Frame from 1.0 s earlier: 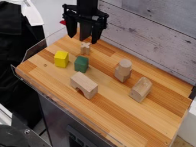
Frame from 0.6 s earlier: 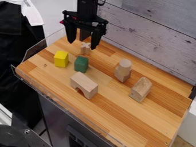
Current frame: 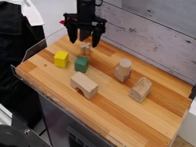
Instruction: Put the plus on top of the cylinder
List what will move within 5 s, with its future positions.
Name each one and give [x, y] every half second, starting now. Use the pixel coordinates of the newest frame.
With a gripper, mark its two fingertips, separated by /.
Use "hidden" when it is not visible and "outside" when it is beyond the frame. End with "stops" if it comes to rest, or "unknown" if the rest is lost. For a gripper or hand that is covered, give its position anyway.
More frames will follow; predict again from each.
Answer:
wooden plus-shaped block: [85, 48] [85, 48] [85, 48] [85, 48] [85, 48] [84, 48] [79, 39] [93, 42] [106, 45] [114, 51] [119, 52]
black robot gripper: [73, 43]/[94, 47] [73, 46]/[93, 49] [74, 48]/[94, 51] [74, 50]/[94, 51] [73, 51]/[92, 52] [77, 52]/[89, 53] [73, 42]/[85, 43] [86, 44]/[99, 47] [99, 46]/[112, 51] [107, 52]/[119, 57] [112, 53]/[123, 59]

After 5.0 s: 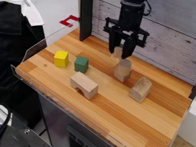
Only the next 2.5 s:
wooden plus-shaped block: [119, 52] [122, 52] [127, 58] [127, 57] stops
black robot gripper: [112, 53]/[123, 59] [116, 54]/[127, 60] [121, 59]/[132, 65] [120, 59]/[131, 64] [109, 55]/[130, 63] [106, 43]/[128, 50]

